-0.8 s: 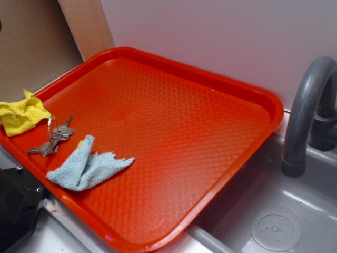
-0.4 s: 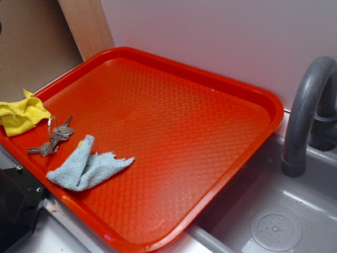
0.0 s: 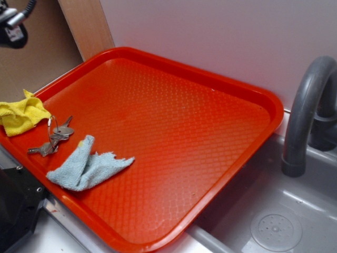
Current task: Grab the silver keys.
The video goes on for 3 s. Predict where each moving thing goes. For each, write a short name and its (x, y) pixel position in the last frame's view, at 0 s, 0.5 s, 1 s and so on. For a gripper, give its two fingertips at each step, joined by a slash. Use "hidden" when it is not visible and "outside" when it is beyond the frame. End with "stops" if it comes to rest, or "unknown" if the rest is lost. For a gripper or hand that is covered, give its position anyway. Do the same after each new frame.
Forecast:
silver keys on a ring: (53, 137) (53, 137) (53, 137) (53, 137) (53, 137) (50, 126) (14, 71)
robot's right gripper: outside/(14, 43) outside/(14, 56) outside/(33, 81) (23, 116)/(62, 110) (54, 131)/(78, 130) (56, 119)/(66, 119) (26, 47)/(35, 47)

